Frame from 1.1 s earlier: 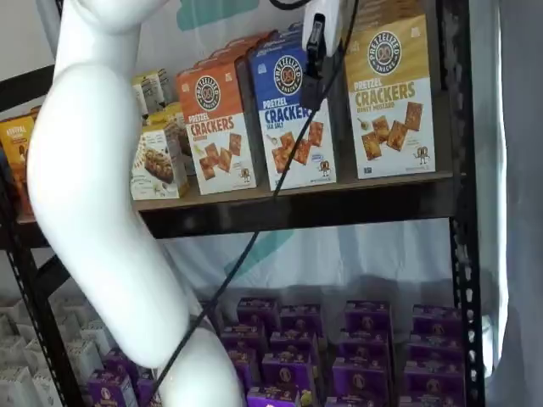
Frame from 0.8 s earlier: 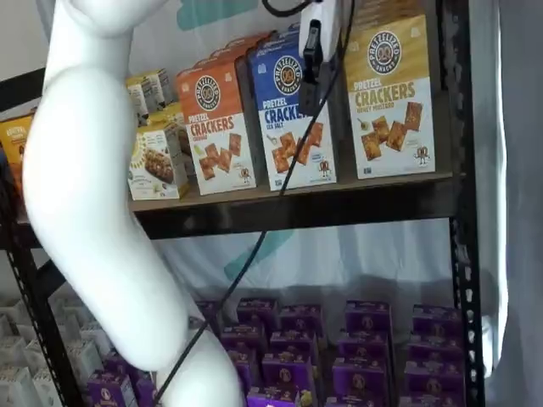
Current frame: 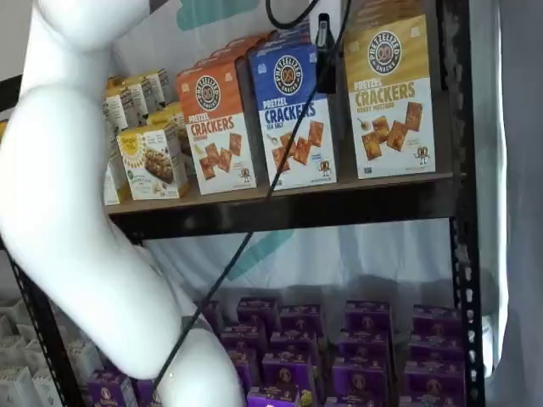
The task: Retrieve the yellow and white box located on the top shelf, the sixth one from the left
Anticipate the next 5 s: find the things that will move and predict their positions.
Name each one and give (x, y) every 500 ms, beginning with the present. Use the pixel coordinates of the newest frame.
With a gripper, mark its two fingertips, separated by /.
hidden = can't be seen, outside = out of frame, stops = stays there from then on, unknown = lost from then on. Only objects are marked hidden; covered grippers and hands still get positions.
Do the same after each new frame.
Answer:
gripper: (327, 90)/(335, 51) (337, 65)/(344, 29) (341, 50)/(347, 12) (352, 49)/(356, 11) (361, 55)/(364, 19) (368, 50)/(369, 17) (368, 56)/(369, 26) (371, 53)/(371, 28) (369, 63)/(371, 39) (369, 66)/(370, 45) (371, 64)/(372, 45)

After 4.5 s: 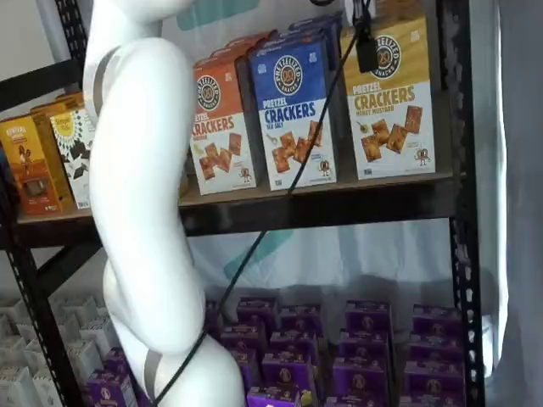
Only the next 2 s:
yellow and white pretzel crackers box: (389, 101) (389, 98) (389, 94) (377, 95) (350, 110)
gripper: (369, 67)/(370, 44) (371, 64)/(372, 45) (369, 59)/(370, 42) (356, 55)/(358, 38) (327, 69)/(332, 53)

